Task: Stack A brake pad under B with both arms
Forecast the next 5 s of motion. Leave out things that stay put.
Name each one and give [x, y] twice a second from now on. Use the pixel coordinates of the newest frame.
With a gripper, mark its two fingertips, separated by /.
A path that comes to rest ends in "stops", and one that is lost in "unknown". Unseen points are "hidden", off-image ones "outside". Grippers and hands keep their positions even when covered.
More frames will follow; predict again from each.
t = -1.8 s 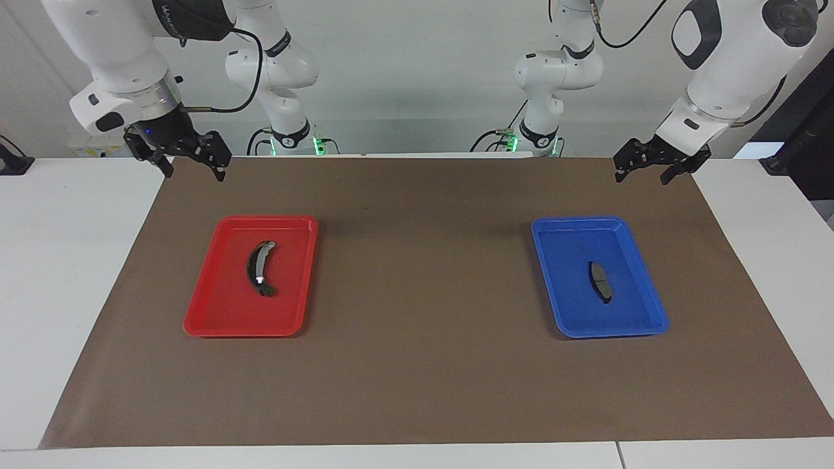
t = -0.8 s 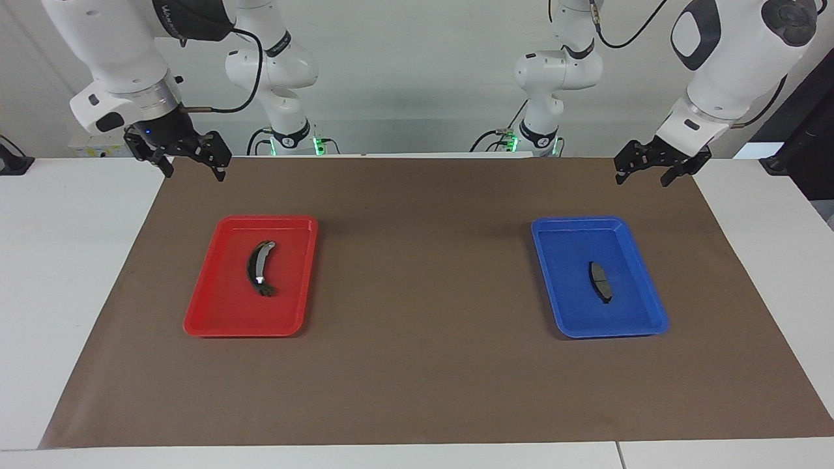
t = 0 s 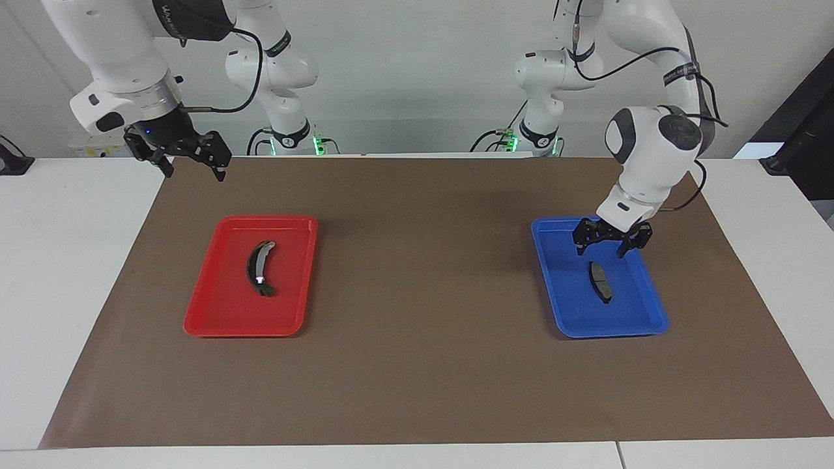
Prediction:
flat dark brake pad: [601, 281] [601, 281] [601, 281] [601, 281] [601, 276] [581, 264] [505, 260] [457, 271] [440, 277] stops
curved grey brake shoe: [261, 267] [261, 267] [261, 267] [261, 267] [261, 267] [261, 267] [261, 267] [255, 267] [244, 262] [278, 258] [321, 254]
robot's left gripper: [584, 251]/[621, 253] [588, 279]/[623, 282] [592, 284]/[626, 286] [589, 283]/[621, 286] [596, 279]/[610, 280] [579, 259]/[595, 260] [494, 258]/[510, 259] [447, 270]/[462, 271] [431, 276]/[446, 277] [437, 267]/[472, 268] [540, 254]/[577, 259]
robot's right gripper: [169, 172]/[218, 176] [184, 196]/[230, 199] [216, 244]/[256, 243] [226, 260]/[264, 258] [232, 273]/[268, 270] [233, 272]/[269, 267] [238, 272]/[266, 268] [243, 271]/[260, 269] [232, 265]/[249, 263] [241, 260]/[259, 259] [313, 252]/[331, 254]

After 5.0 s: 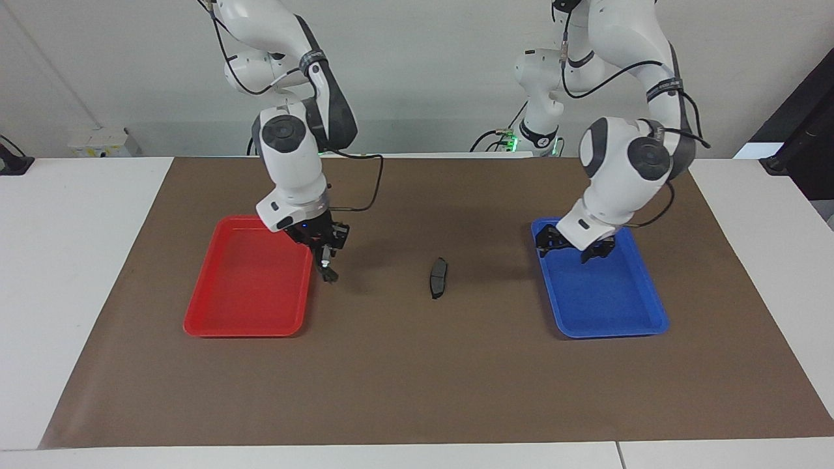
curved grey brake shoe: [323, 254] [388, 266] [427, 271] [435, 273] stops
robot's left gripper: [545, 254]/[583, 259] [606, 230]/[644, 235] [623, 191]/[665, 196] [631, 188]/[674, 194] stops
robot's right gripper: [318, 252]/[335, 254] [389, 263]/[406, 265] [418, 270]/[435, 271] [422, 273]/[438, 275] [422, 274]/[438, 276] [422, 276]/[437, 278] [421, 277]/[439, 279] [395, 263]/[432, 270] [271, 242]/[316, 249] [179, 197]/[226, 205] [176, 163]/[220, 170]

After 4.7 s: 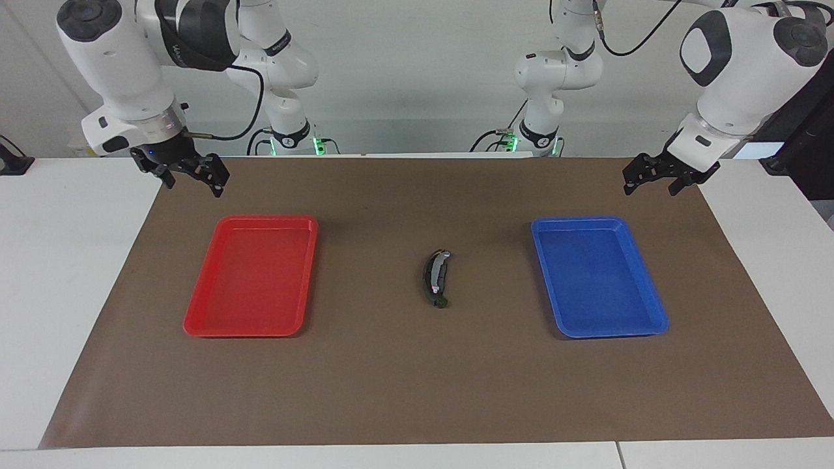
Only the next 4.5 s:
robot's right gripper: [172, 182]/[216, 191] [172, 153]/[217, 161] [166, 160]/[214, 164] [178, 166]/[228, 169] stops

